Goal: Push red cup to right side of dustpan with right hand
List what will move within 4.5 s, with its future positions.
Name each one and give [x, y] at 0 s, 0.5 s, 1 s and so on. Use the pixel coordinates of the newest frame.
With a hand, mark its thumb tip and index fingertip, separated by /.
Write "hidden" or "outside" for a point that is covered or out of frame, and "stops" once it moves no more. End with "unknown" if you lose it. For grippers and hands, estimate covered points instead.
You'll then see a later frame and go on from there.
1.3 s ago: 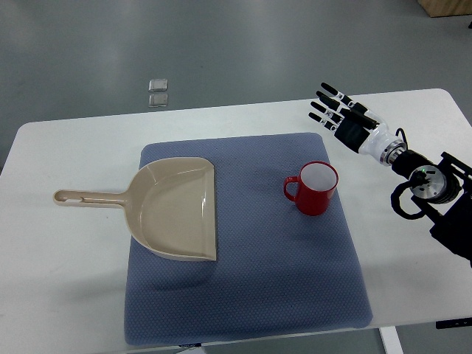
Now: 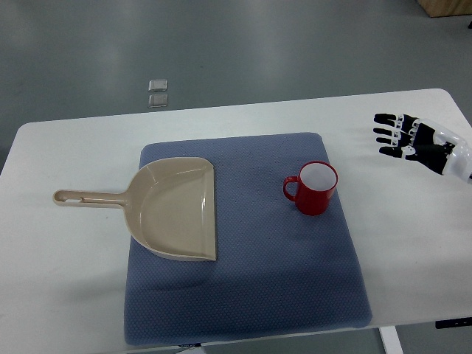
red cup: [314, 189] [314, 189] [314, 189] [314, 189] [310, 190] [293, 195] [274, 200] [252, 207] [231, 213] [236, 213]
five-fingered robot hand: [380, 150]/[375, 117] [361, 167]/[354, 132] [341, 184]/[333, 146] [322, 201]/[313, 161] [306, 204]/[299, 164] [283, 208]/[277, 166] [261, 212]/[255, 170] [239, 217]/[232, 175] [221, 220]/[213, 177] [235, 206]/[227, 163]

